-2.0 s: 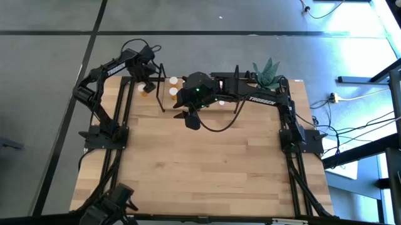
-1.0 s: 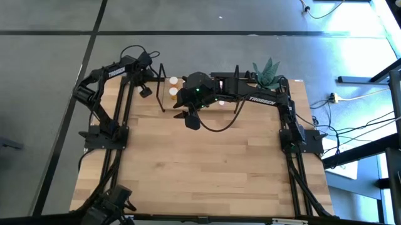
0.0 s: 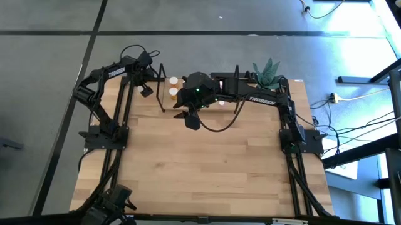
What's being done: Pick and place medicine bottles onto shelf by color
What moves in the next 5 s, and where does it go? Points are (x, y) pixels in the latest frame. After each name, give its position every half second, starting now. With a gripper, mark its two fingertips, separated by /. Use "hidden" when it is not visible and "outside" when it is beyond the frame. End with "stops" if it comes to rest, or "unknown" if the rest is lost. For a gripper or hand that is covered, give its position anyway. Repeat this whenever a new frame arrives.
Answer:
robot's left gripper: (138, 83)/(146, 94) (139, 83)/(147, 93) (139, 82)/(147, 92) (140, 83)/(147, 92) (141, 82)/(147, 89) (142, 82)/(147, 87) (142, 82)/(147, 87) (140, 77)/(146, 81) (139, 84)/(146, 86) (138, 83)/(147, 85) (135, 82)/(148, 84)

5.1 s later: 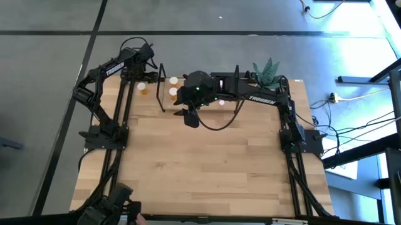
robot's right gripper: (175, 114)/(175, 105) (175, 114)/(175, 105) (175, 114)/(175, 105) (175, 114)/(175, 105) (175, 114)/(175, 105) (175, 114)/(175, 105) (175, 114)/(175, 105) (175, 114)/(175, 105) (173, 110)/(174, 100) (174, 104)/(175, 95) (174, 104)/(175, 95)

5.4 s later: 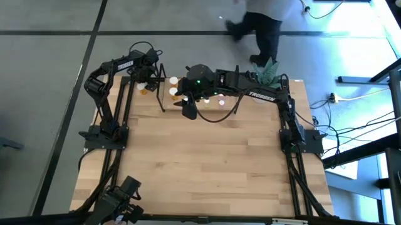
robot's left gripper: (140, 83)/(147, 89) (139, 84)/(146, 89) (140, 84)/(145, 89) (139, 84)/(145, 88) (136, 83)/(142, 87) (133, 83)/(139, 87) (134, 85)/(140, 90) (135, 87)/(142, 92) (139, 94)/(144, 101) (159, 99)/(163, 107) (170, 102)/(172, 110)
robot's right gripper: (174, 104)/(176, 95) (175, 104)/(176, 95) (175, 104)/(176, 95) (175, 104)/(176, 95) (175, 104)/(176, 95) (179, 107)/(180, 98) (183, 106)/(184, 97) (184, 107)/(185, 98) (189, 101)/(191, 92) (189, 101)/(191, 92) (192, 105)/(194, 96)

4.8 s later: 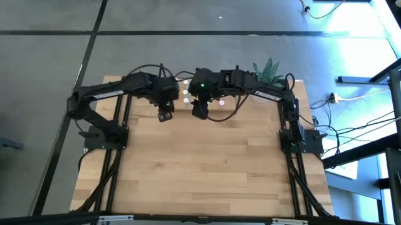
robot's left gripper: (167, 101)/(169, 109) (171, 99)/(173, 107) (172, 98)/(174, 105) (172, 98)/(174, 105) (173, 97)/(175, 104) (173, 98)/(175, 105) (172, 98)/(174, 105) (172, 96)/(175, 106) (173, 94)/(177, 104) (159, 87)/(163, 92) (136, 88)/(137, 88)

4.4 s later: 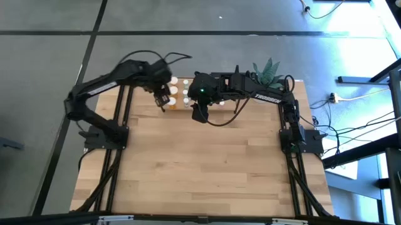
robot's left gripper: (161, 87)/(165, 93) (140, 87)/(140, 88) (109, 92)/(109, 92) (91, 99)/(91, 99) (97, 100)/(97, 100) (124, 107)/(124, 107) (139, 106)/(139, 106) (151, 109)/(151, 109) (157, 110)/(157, 111) stops
robot's right gripper: (192, 106)/(194, 97) (191, 106)/(194, 97) (184, 103)/(187, 95) (182, 98)/(185, 90) (194, 88)/(194, 88) (221, 93)/(221, 93) (239, 103)/(239, 103) (243, 118)/(243, 118) (249, 119)/(249, 119) (255, 121)/(255, 121) (253, 128)/(253, 128)

